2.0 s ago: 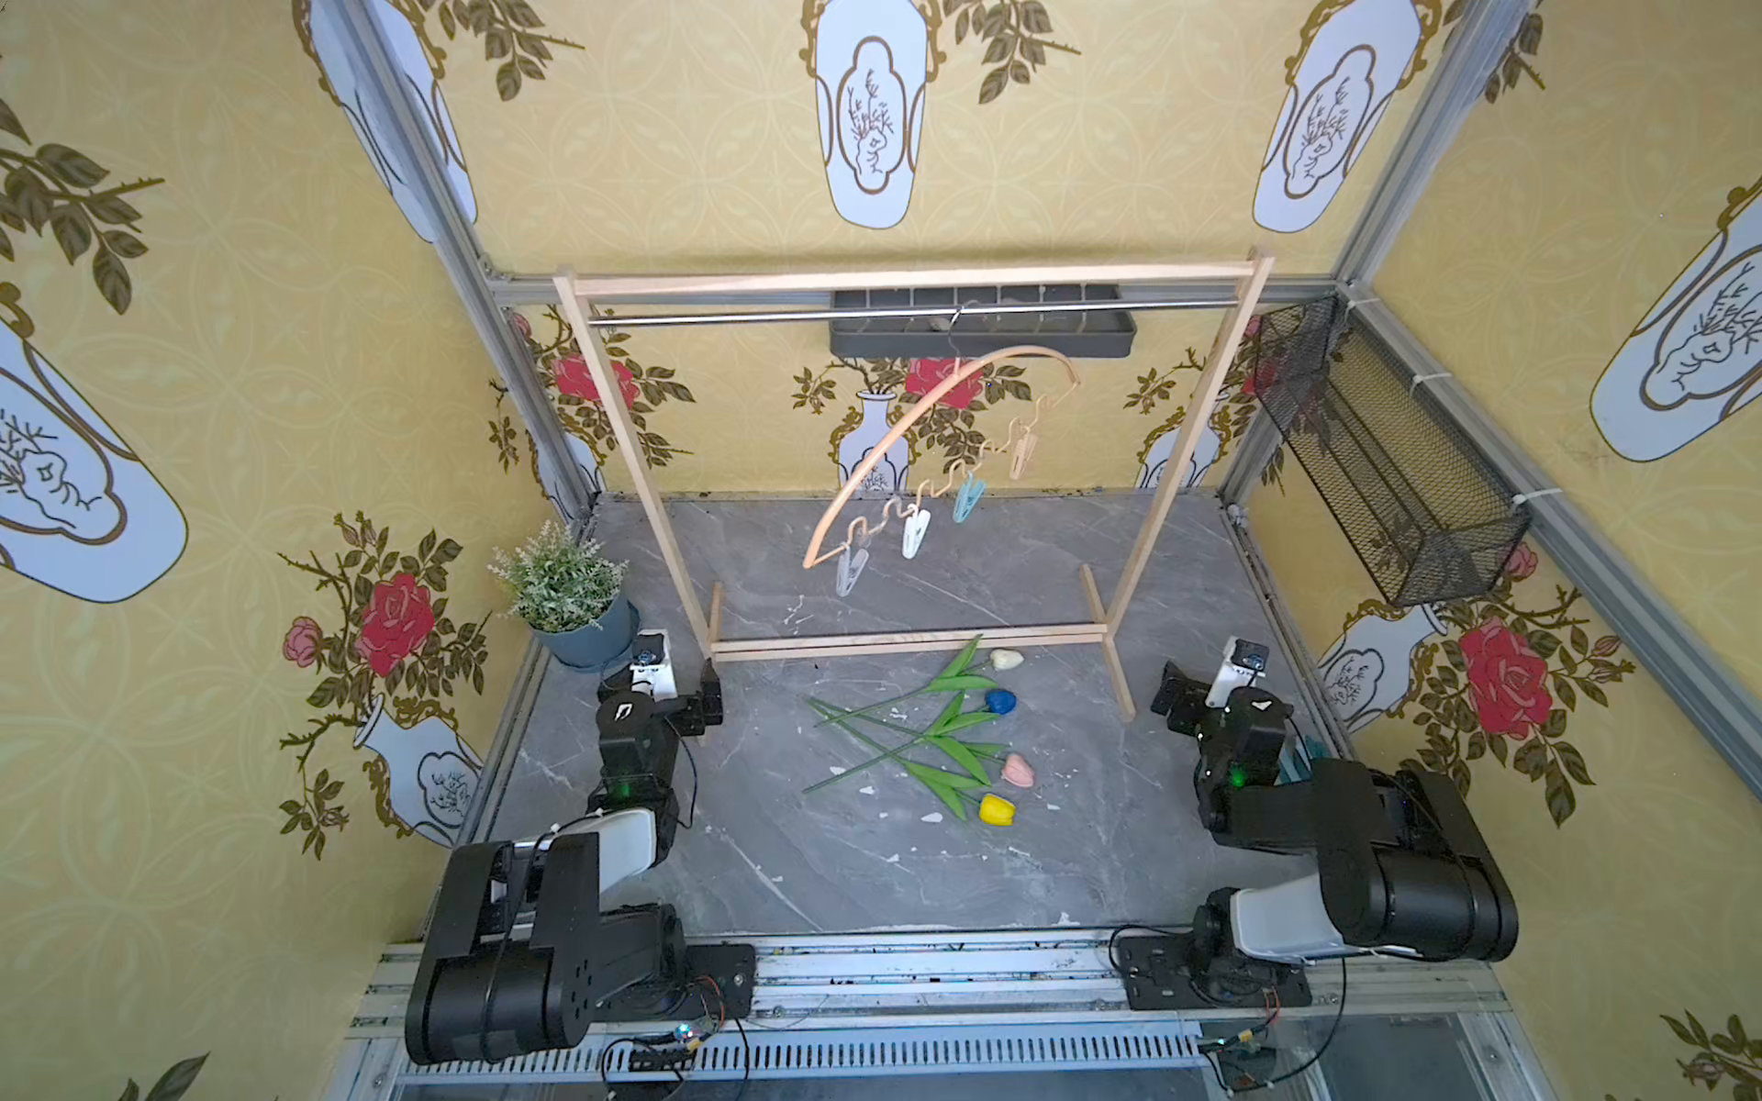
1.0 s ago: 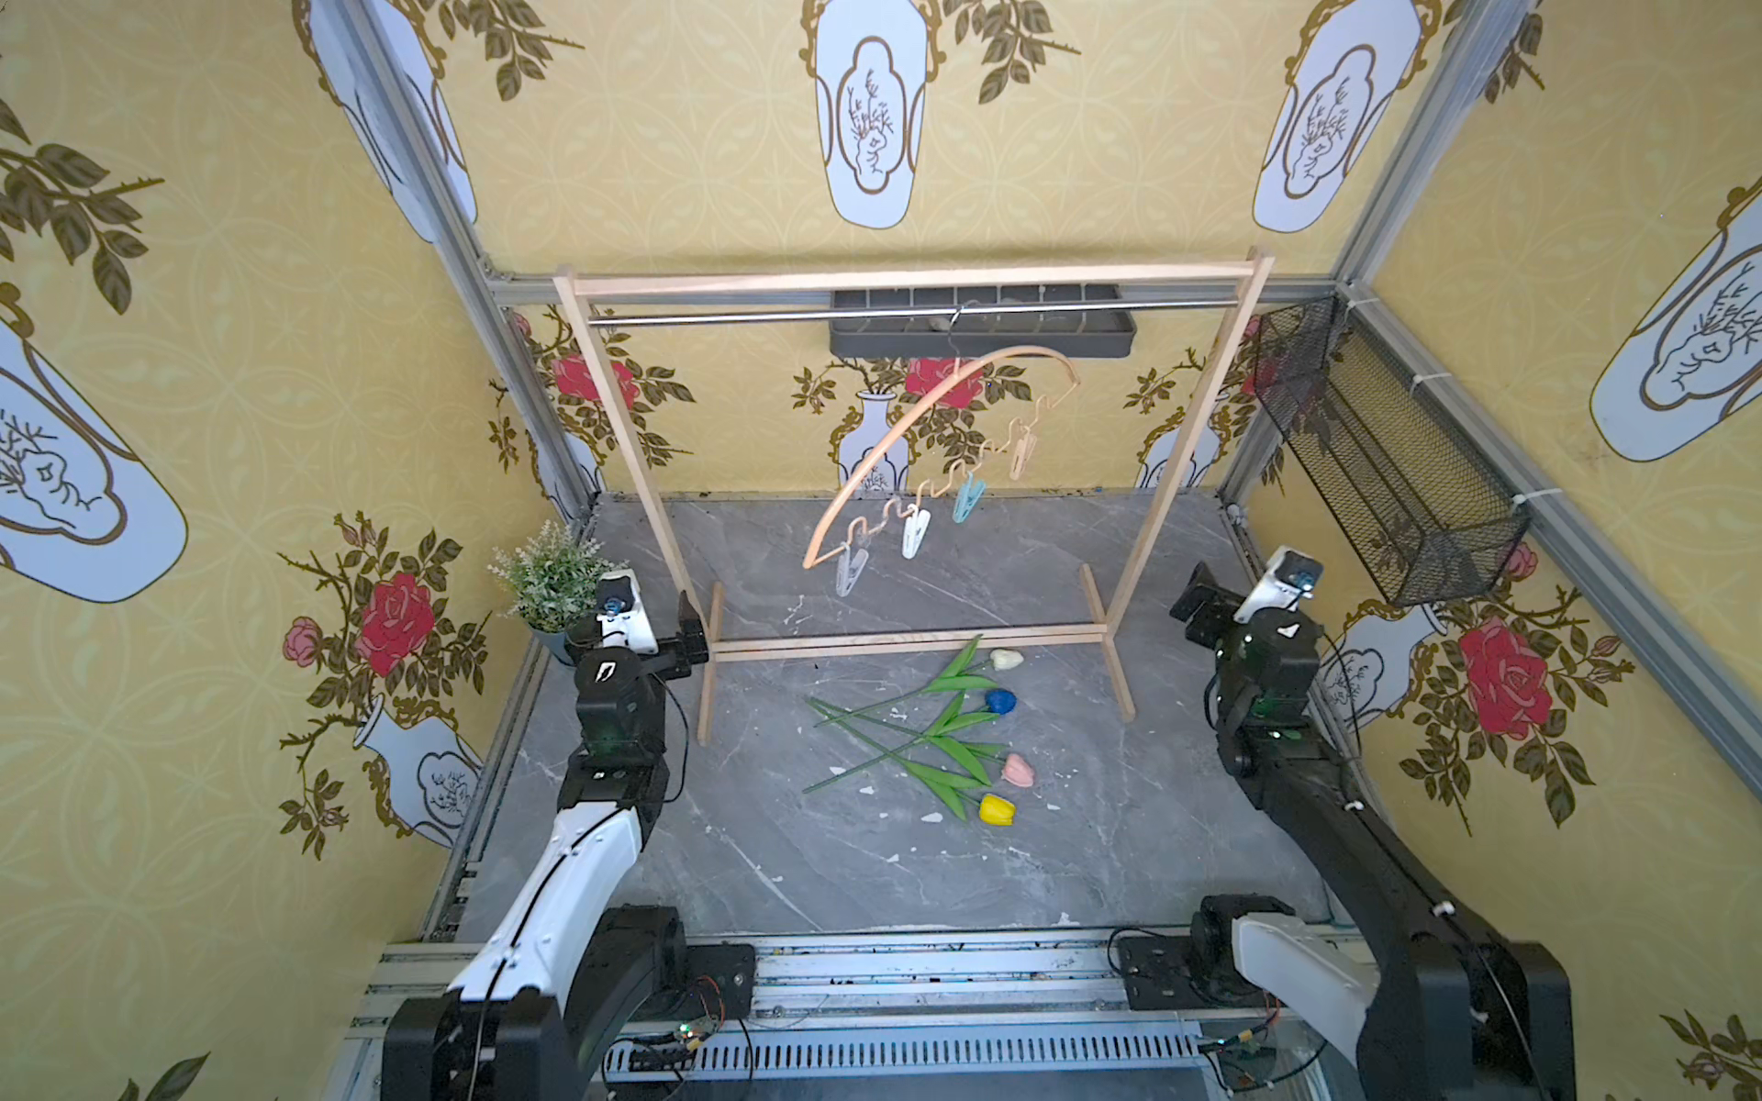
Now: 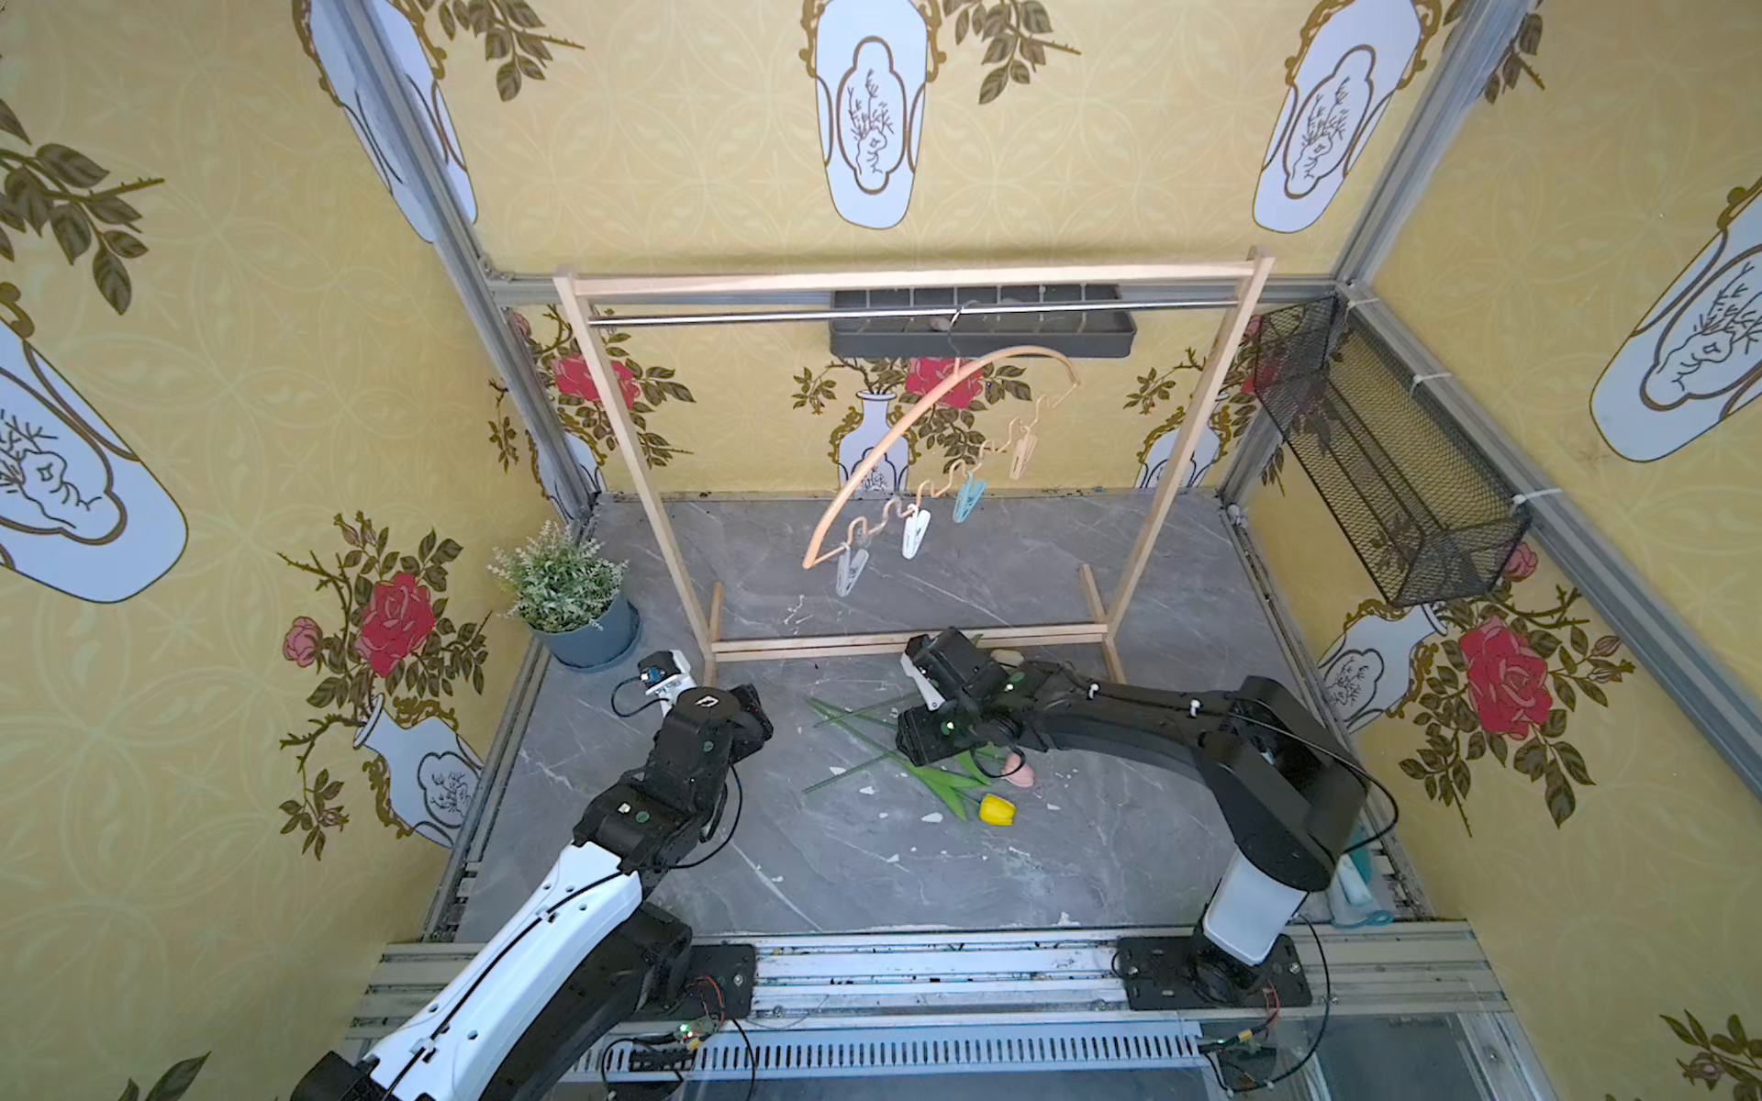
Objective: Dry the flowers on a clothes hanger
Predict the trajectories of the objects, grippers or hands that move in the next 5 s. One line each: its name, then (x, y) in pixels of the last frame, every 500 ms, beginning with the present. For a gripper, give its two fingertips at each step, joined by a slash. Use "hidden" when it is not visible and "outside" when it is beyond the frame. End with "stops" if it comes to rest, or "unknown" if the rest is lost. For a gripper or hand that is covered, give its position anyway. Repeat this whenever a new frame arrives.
robot's left gripper: (706, 715)/(752, 690) (709, 728)/(746, 703) (706, 733)/(739, 708) (707, 737)/(738, 712) (707, 743)/(735, 717) (707, 744)/(733, 721) (708, 744)/(732, 722) (721, 724)/(741, 703) (726, 726)/(747, 703) stops
robot's right gripper: (899, 744)/(934, 732) (865, 740)/(886, 729) (869, 731)/(894, 716) (885, 715)/(915, 690) (879, 699)/(903, 674) (875, 694)/(885, 683) (881, 691)/(884, 688) (880, 678)/(880, 677) (891, 681)/(917, 655) (894, 695)/(911, 675) (897, 687)/(900, 683)

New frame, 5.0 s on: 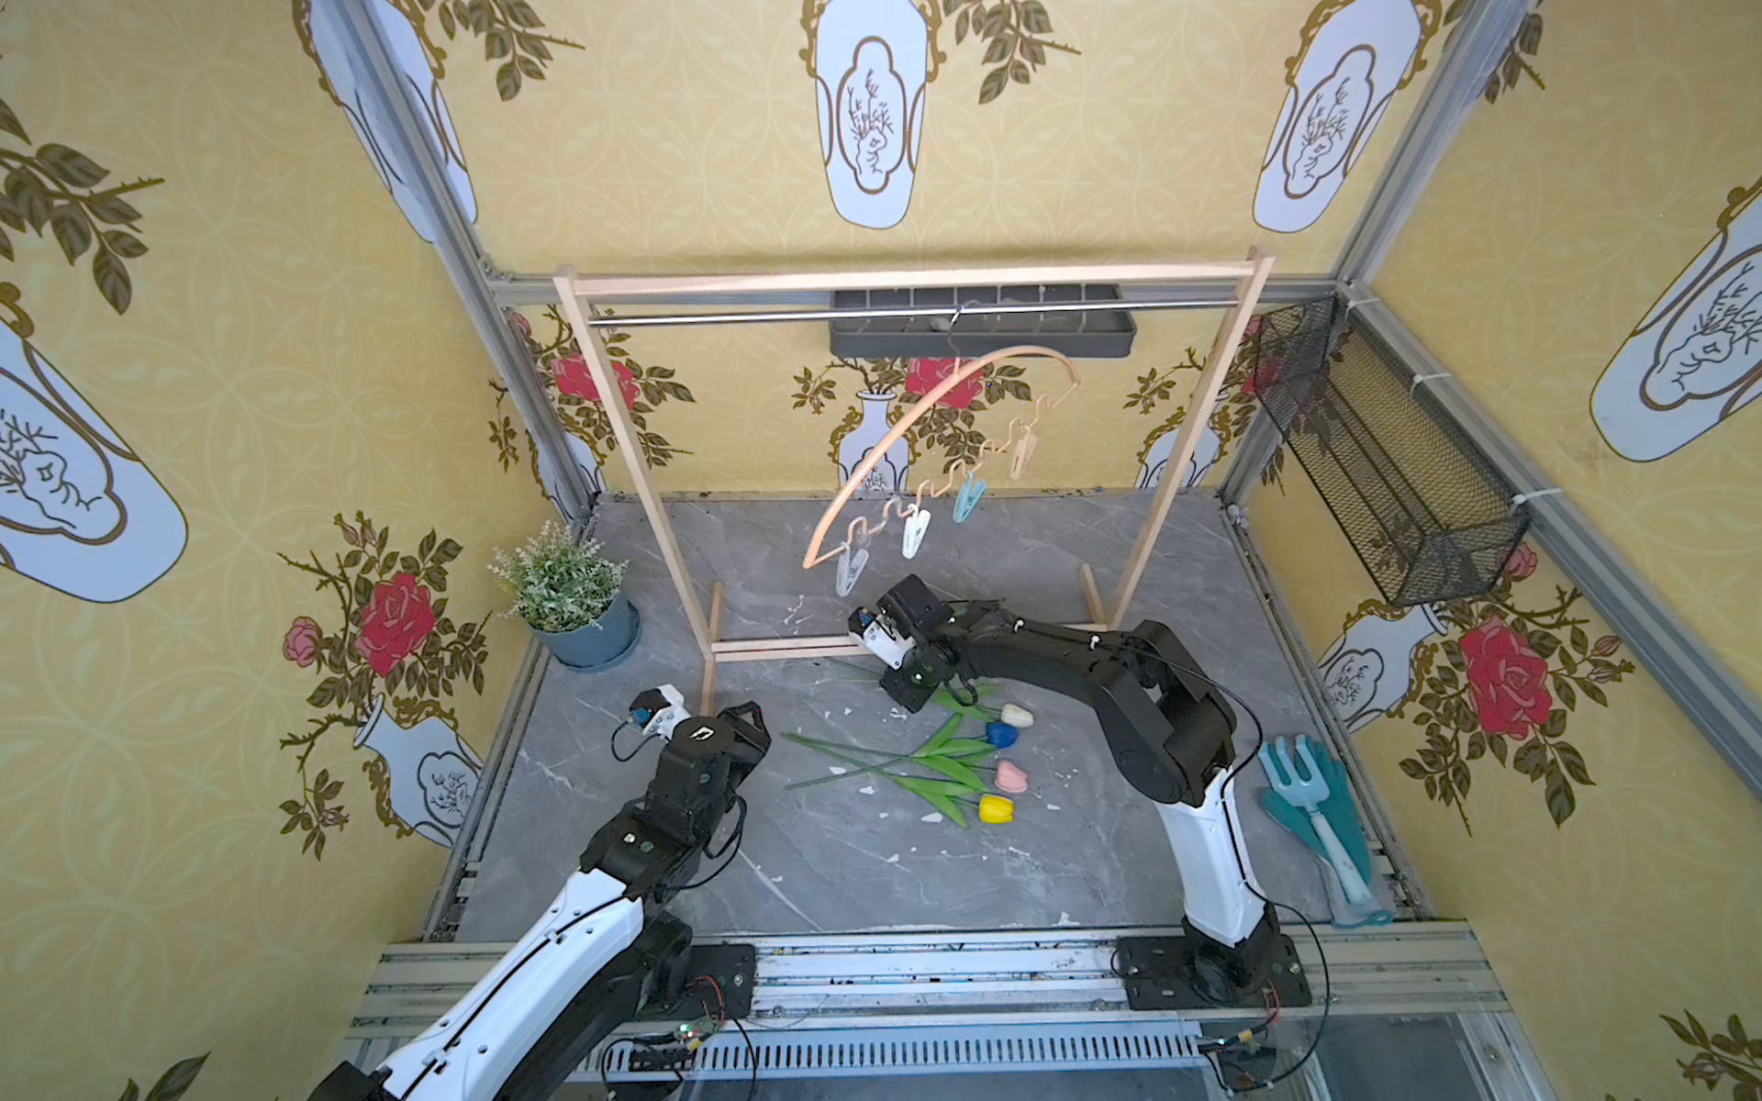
white tulip: (944, 691) (950, 694) (944, 713) (931, 718) (917, 727) (911, 735) (911, 740) stops
robot's left gripper: (737, 728)/(756, 707) (776, 701)/(798, 687) (850, 666)/(858, 665) (864, 654)/(868, 654) (864, 650)/(867, 651) (862, 654)/(871, 656) (869, 655)/(874, 657) (875, 653)/(876, 653) (879, 661)/(880, 661) stops

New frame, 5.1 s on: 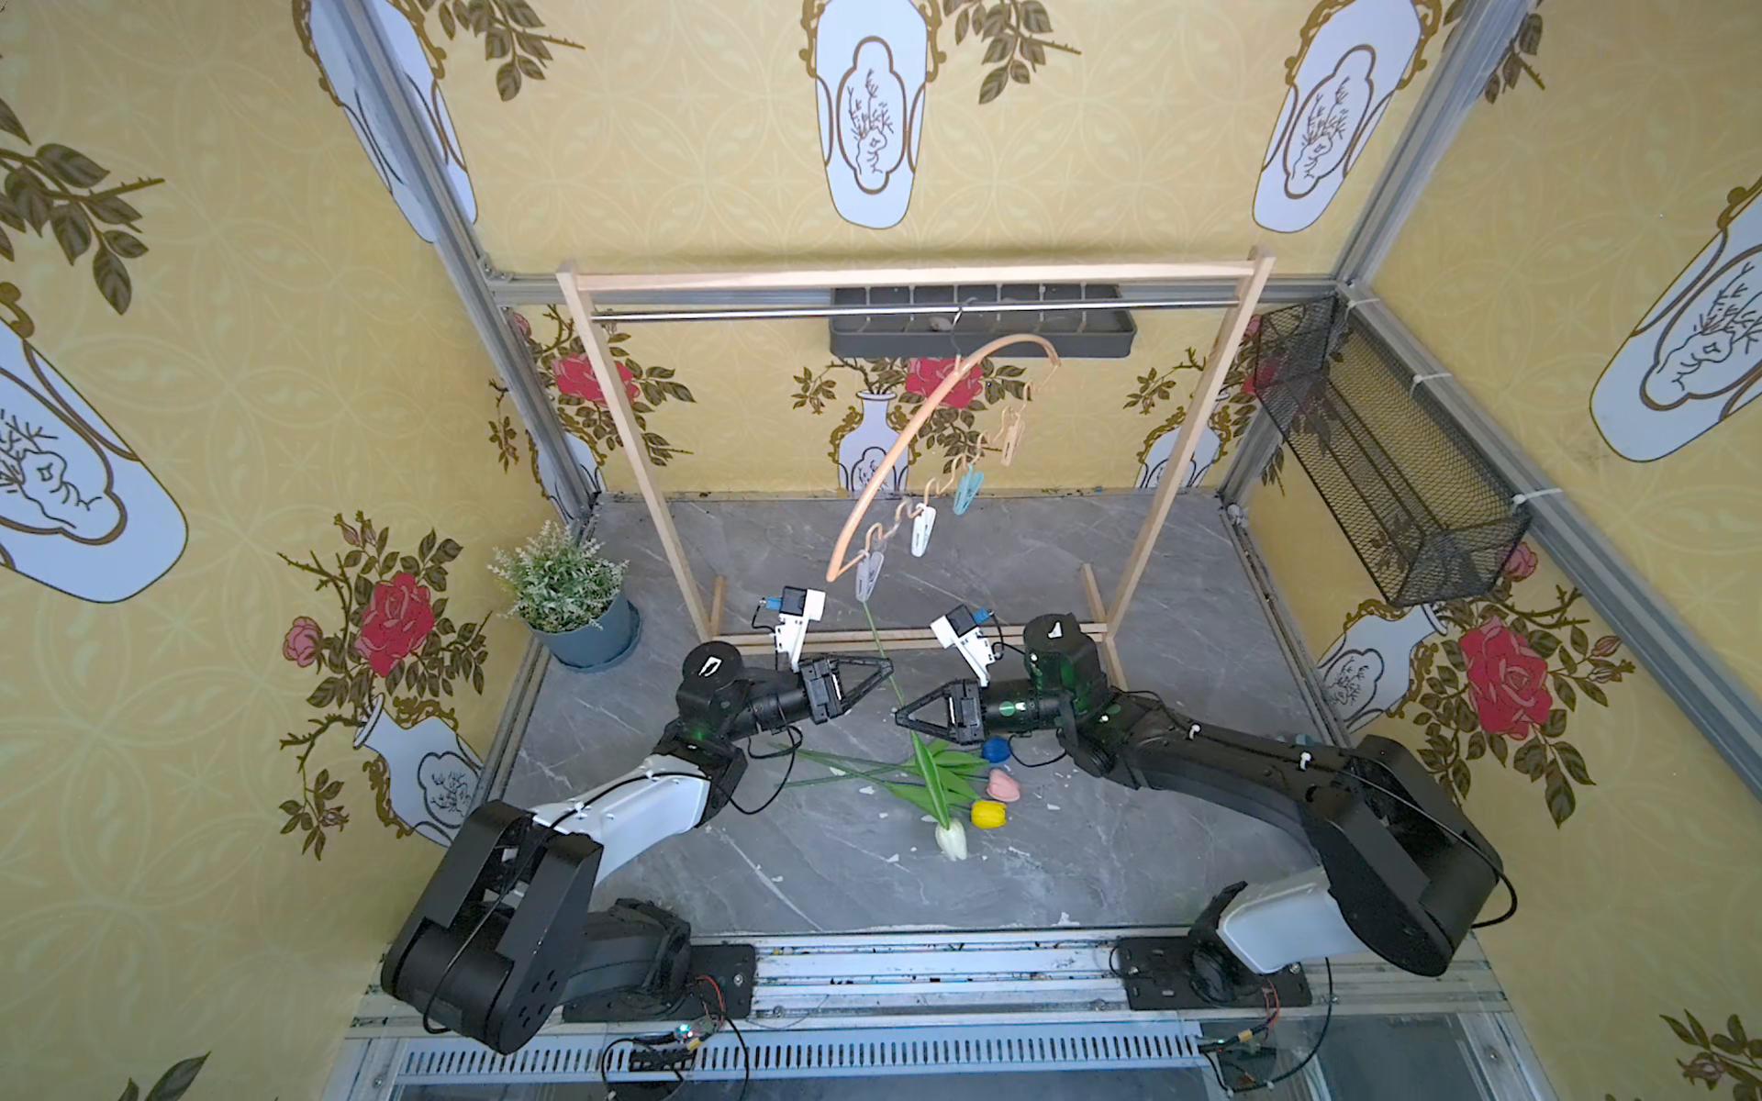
white tulip: (920, 749) (919, 752) (918, 759) (917, 765) (982, 752) (1030, 681) (1045, 555) (1024, 534) (993, 548) (974, 552) (961, 557)
peach clothes hanger with clips: (933, 457) (933, 460) (933, 460) (933, 460) (937, 461) (940, 462) (942, 463) (951, 467) (941, 468) (952, 466) (972, 462)
robot's left gripper: (891, 667)/(891, 667) (892, 670)/(893, 670) (891, 671)/(892, 671) (891, 672)/(892, 672) (851, 637)/(865, 636) (821, 578)/(837, 579) (873, 550)/(888, 554) (901, 559)/(923, 570) (845, 494)/(881, 503) (851, 459)/(883, 472) (855, 439)/(885, 457)
robot's right gripper: (897, 717)/(899, 716) (899, 716)/(904, 714) (896, 718)/(903, 716) (897, 719)/(897, 719) (951, 723)/(952, 723) (1054, 608)/(1055, 608) (1045, 502)/(1046, 502) (1018, 485)/(1019, 485) (978, 504)/(979, 504) (957, 507)/(957, 506) (942, 517)/(943, 517)

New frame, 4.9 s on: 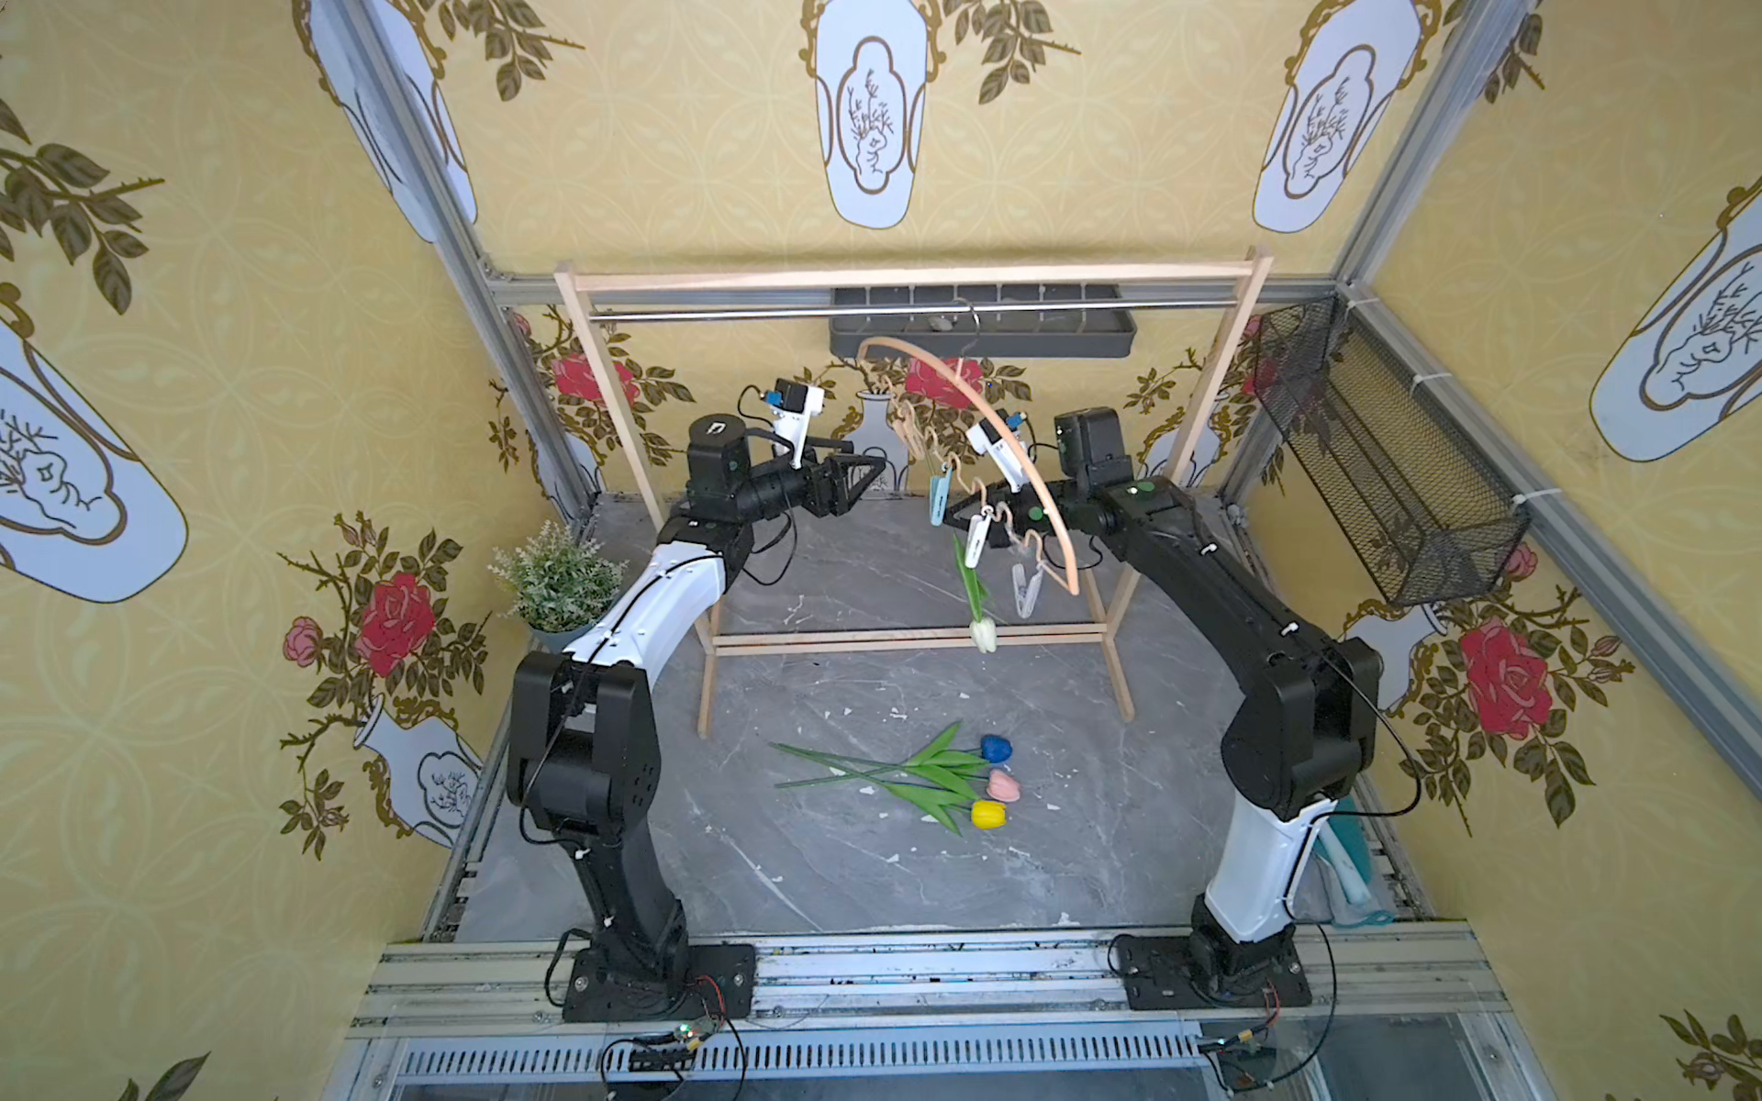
white tulip: (964, 556) (955, 559) (955, 570) (950, 573) (947, 573) (940, 575) (932, 577) (927, 577) (921, 557) stops
robot's left gripper: (853, 446)/(882, 462) (863, 436)/(882, 449) (864, 437)/(882, 449) (871, 437)/(888, 447) (875, 436)/(890, 443) (884, 445)/(893, 449) stops
robot's right gripper: (945, 516)/(945, 516) (935, 524)/(935, 524) (933, 532)/(934, 531) (928, 534)/(929, 534) (925, 535)/(926, 535) (959, 531)/(959, 531) (932, 522)/(932, 522) (915, 523)/(915, 523) (912, 506)/(913, 506) stops

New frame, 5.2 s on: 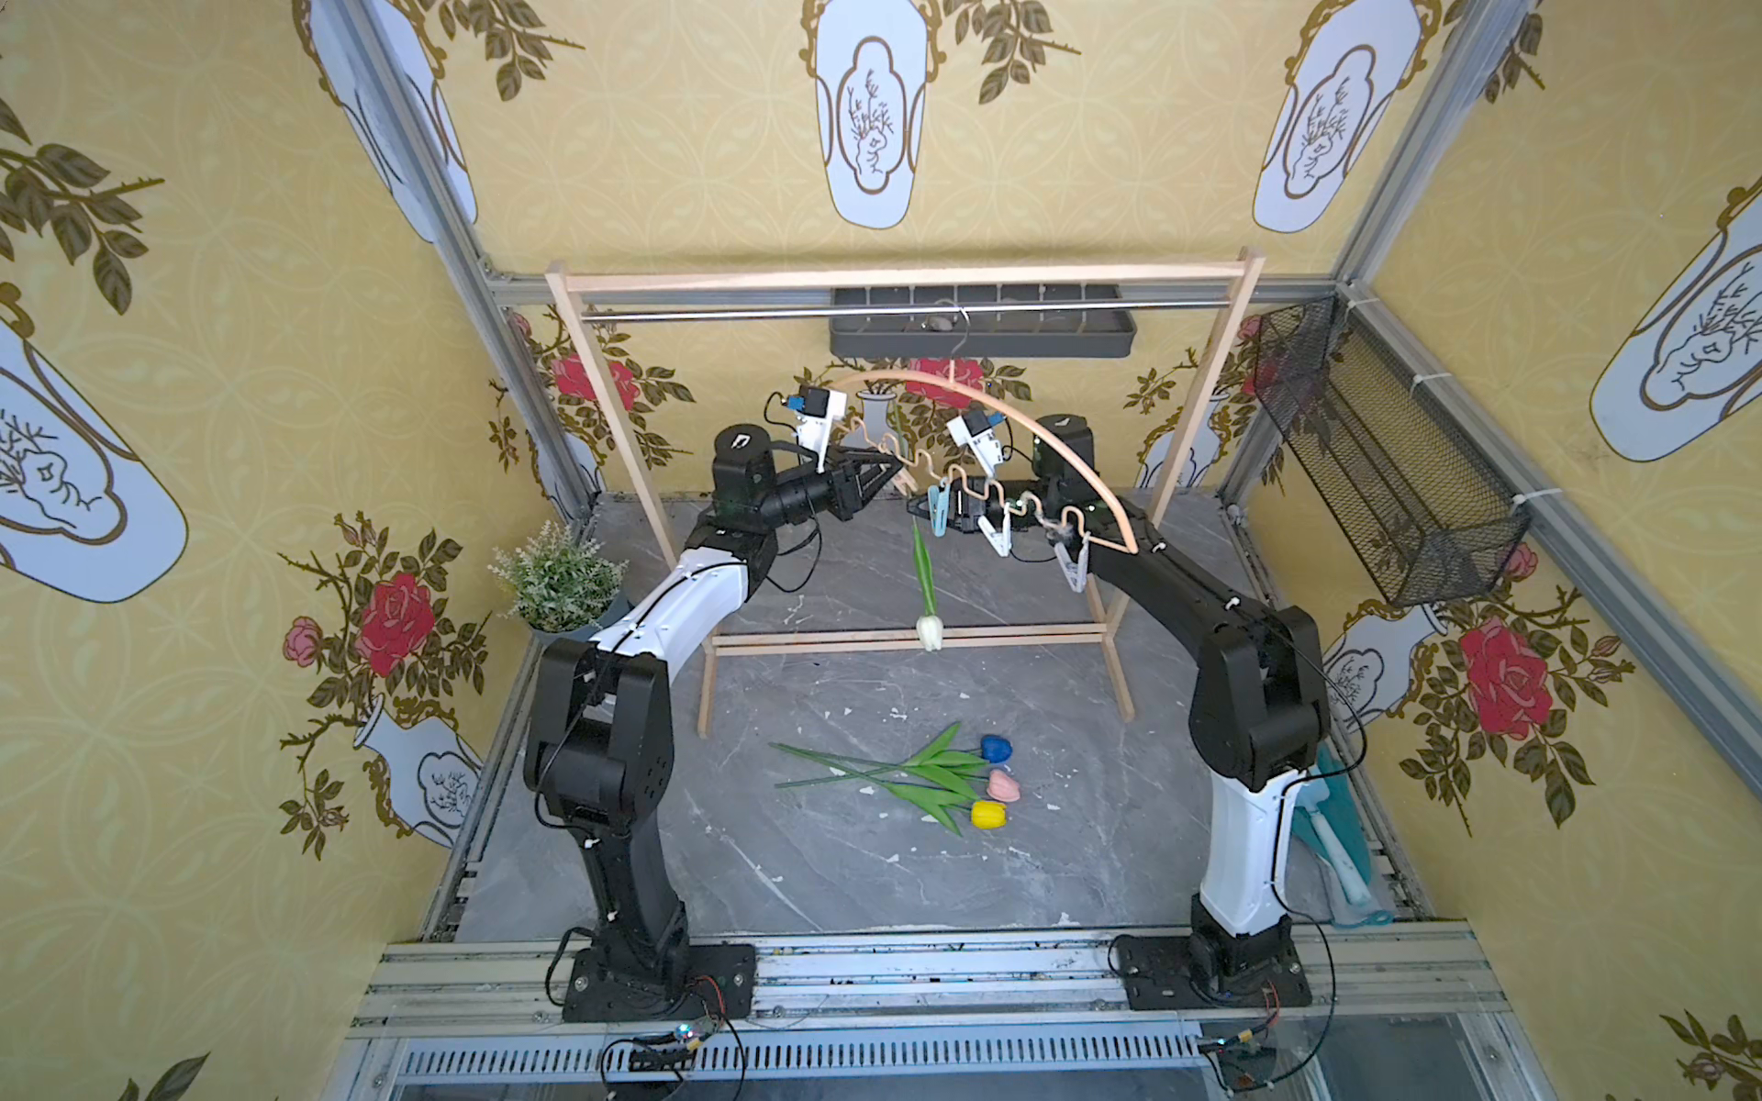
white tulip: (920, 553) (920, 550) (893, 510) (873, 497) (881, 510) (891, 491) (916, 501) (920, 504) (921, 504) (902, 502) (873, 519)
yellow tulip: (920, 790) (920, 790) (920, 790) (920, 790) (920, 790) (920, 790) (918, 802) (919, 786) (917, 752) stops
peach clothes hanger with clips: (991, 457) (988, 457) (988, 460) (978, 460) (968, 462) (961, 465) (958, 469) (955, 471) (958, 471) (966, 467) (983, 455)
robot's left gripper: (892, 456)/(899, 460) (888, 458)/(902, 465) (861, 470)/(883, 478) (842, 511)/(866, 516) (777, 605)/(807, 599) (731, 668)/(756, 654) (737, 677)/(759, 664) (742, 672)/(764, 661) (826, 677)/(842, 673) (861, 683)/(875, 680) (867, 682)/(871, 682)
robot's right gripper: (908, 505)/(908, 505) (907, 503)/(908, 503) (916, 519)/(921, 519) (971, 590)/(985, 594) (904, 728)/(924, 718) (854, 781)/(865, 770) (862, 789)/(866, 785) (857, 769)/(858, 768) (878, 698)/(878, 698) stops

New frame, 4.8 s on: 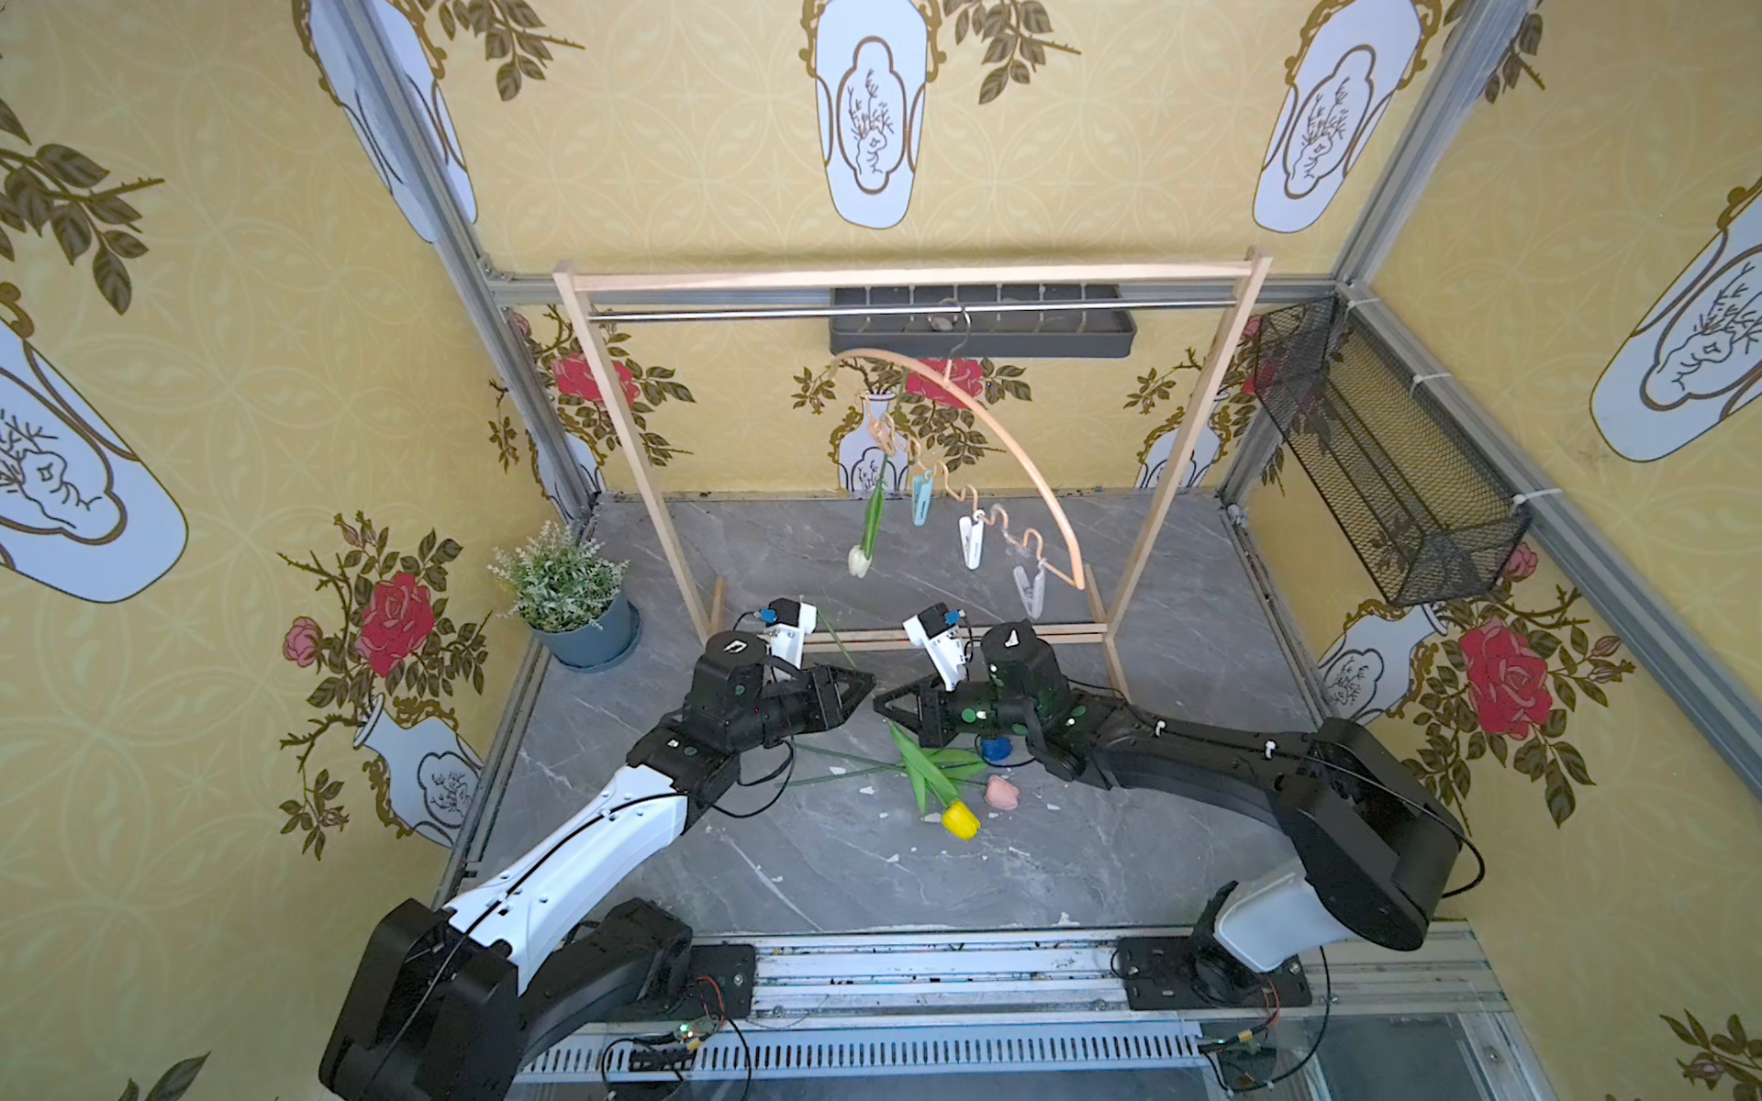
white tulip: (873, 506) (875, 524) (883, 515) (889, 509) (907, 503) (922, 499) stops
yellow tulip: (908, 740) (907, 748) (909, 756) (913, 764) (914, 765) (916, 769) (919, 779) (952, 774) (1021, 664) (1008, 597) (986, 585)
robot's left gripper: (862, 683)/(874, 681) (871, 681)/(873, 681) (882, 677)/(884, 677) (898, 693)/(900, 693) (899, 693)/(901, 694) (899, 693)/(901, 694) (890, 682)/(902, 683) (857, 585)/(884, 587) (854, 515)/(886, 522) (870, 504)/(896, 518) (883, 499)/(906, 517)
robot's right gripper: (875, 704)/(876, 704) (876, 706)/(876, 706) (896, 706)/(907, 703) (898, 710)/(902, 709) (892, 715)/(893, 714) (893, 713)/(894, 712) (894, 715)/(894, 715) (940, 734)/(940, 734) (1028, 603)/(1029, 603) (993, 532)/(994, 532) (964, 530)/(965, 530)

